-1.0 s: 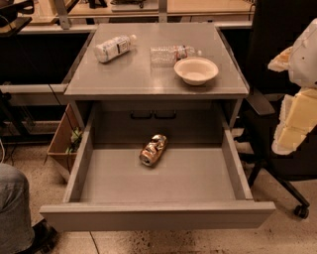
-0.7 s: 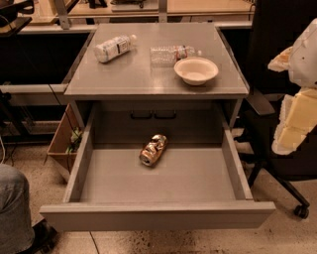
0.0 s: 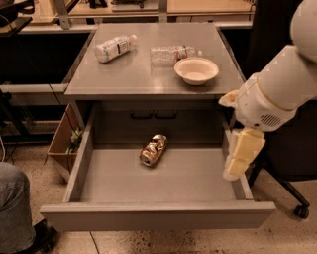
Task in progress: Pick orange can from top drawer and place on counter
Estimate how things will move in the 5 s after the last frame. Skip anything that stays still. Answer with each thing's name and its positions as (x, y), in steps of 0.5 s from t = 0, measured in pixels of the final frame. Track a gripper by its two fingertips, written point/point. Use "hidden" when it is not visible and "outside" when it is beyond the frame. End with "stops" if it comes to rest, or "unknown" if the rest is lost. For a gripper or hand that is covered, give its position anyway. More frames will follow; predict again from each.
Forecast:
orange can: (154, 150) (154, 150) (154, 150) (154, 150) (154, 150) (154, 150) (154, 150) (154, 150) (154, 150) (154, 149) (155, 141)
robot gripper: (228, 177)/(220, 102) (195, 185)/(186, 118) (179, 185)/(172, 121) (171, 179)/(162, 117) (162, 173)/(152, 113) (157, 168)/(145, 112) (158, 167)/(142, 116) (159, 167)/(139, 121) (156, 164)/(140, 133) (154, 162)/(143, 140) (153, 154)/(144, 134)

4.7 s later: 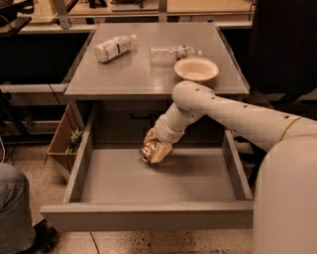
orange can: (155, 148) (155, 137) (156, 126) (159, 108) (160, 98) (155, 93) (146, 79) (136, 66) (131, 65) stops
robot gripper: (153, 161)/(145, 142) (153, 151)/(144, 130) (152, 140)/(144, 118) (153, 124)/(144, 98) (154, 114)/(145, 87) (150, 109)/(141, 82) (142, 94)/(133, 69) (133, 81)/(125, 58) (127, 78)/(120, 57) (127, 80)/(121, 59) (127, 84)/(119, 52)

